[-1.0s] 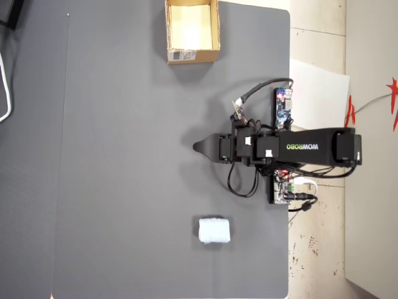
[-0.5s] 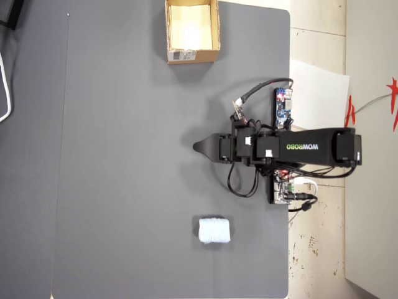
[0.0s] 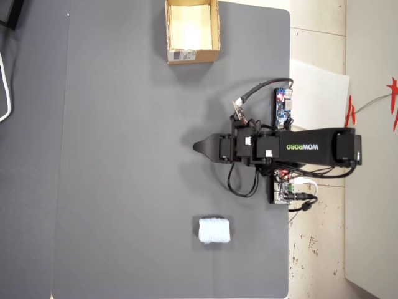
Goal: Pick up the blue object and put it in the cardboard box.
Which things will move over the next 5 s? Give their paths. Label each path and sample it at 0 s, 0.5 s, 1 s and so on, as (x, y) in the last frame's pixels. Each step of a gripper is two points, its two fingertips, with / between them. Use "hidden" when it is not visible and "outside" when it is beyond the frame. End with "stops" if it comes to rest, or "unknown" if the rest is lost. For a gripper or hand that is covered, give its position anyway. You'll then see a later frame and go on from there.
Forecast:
black robot gripper: (193, 147)/(197, 148) (193, 147)/(197, 148) (193, 147)/(197, 148) (193, 147)/(197, 148) (193, 153)/(196, 153) (194, 173)/(197, 171) (203, 202)/(205, 199) (211, 222)/(211, 211) (217, 236)/(217, 213) (222, 246)/(221, 216) (218, 243)/(219, 217)

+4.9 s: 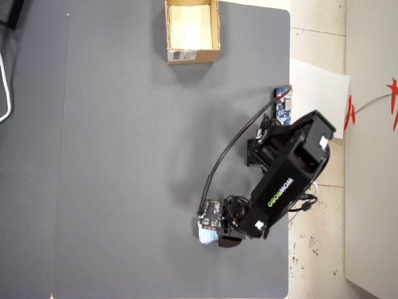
light blue yarn spool: (215, 230) (205, 218) (194, 193) (184, 148) (183, 102) (188, 58) (193, 17) (187, 15) (181, 14) (177, 12) (177, 12)
black robot gripper: (220, 245)/(220, 219) (208, 234)/(212, 210) (194, 211)/(201, 191) (179, 165)/(189, 155) (174, 110)/(184, 113) (179, 56)/(184, 73) (183, 9)/(185, 38) (182, 61)/(184, 79) (181, 113)/(184, 121) (182, 151)/(186, 151) (193, 157)/(196, 156)

